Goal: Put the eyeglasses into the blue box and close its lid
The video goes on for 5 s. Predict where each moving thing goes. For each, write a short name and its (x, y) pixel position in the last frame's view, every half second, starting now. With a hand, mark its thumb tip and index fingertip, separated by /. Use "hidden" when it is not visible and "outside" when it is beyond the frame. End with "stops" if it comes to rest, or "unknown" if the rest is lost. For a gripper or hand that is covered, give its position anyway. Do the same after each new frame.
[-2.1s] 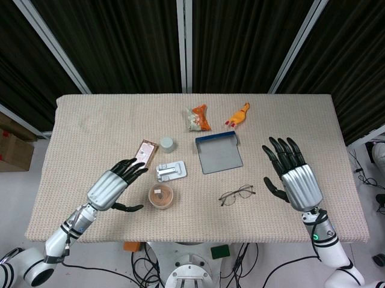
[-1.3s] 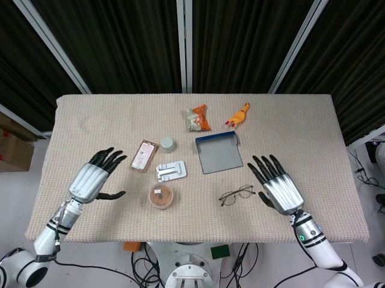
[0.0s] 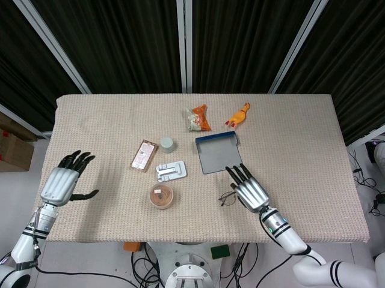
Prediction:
thin-framed eyeglasses: (237, 195) (237, 195) (233, 183) (226, 166) (217, 151) (215, 147) (214, 146) stops
left robot hand: (99, 190)/(95, 156) (97, 190)/(94, 156) (96, 191)/(92, 157) (93, 191)/(89, 157) (91, 190)/(86, 157) stops
right robot hand: (231, 184)/(226, 167) (230, 184)/(224, 166) (228, 172)/(223, 153) (222, 155)/(218, 136) (213, 139)/(210, 122) (209, 135)/(207, 118) (212, 133)/(211, 119) (216, 156)/(205, 131) (217, 151)/(213, 129) stops

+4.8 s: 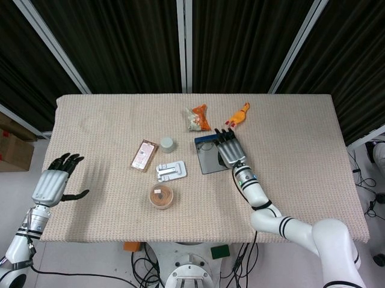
thin-framed eyeglasses: (214, 144) (214, 143) (214, 143) (213, 143) (212, 141) (211, 140) (209, 140) (214, 151) (229, 164) (229, 166) hidden
blue box with grey lining: (218, 153) (218, 153) (218, 153) (217, 152) (214, 149) (213, 147) (211, 147) (214, 151) (228, 164) stops
right robot hand: (217, 148)/(215, 128) (221, 155)/(216, 133) (230, 171)/(220, 147) (228, 169)/(219, 148) (221, 160)/(215, 139) (218, 156)/(213, 137) (215, 154)/(211, 137) (220, 152)/(215, 133) (238, 163)/(233, 142) (236, 163)/(232, 142) (234, 164)/(228, 146)

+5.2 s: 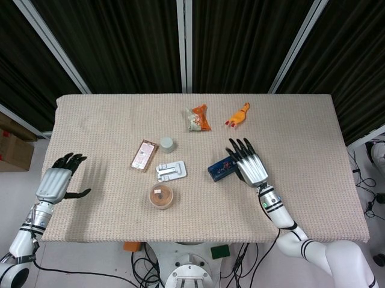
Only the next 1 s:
right robot hand: (233, 164)/(226, 148) (232, 164)/(223, 141) (252, 166)/(246, 140)

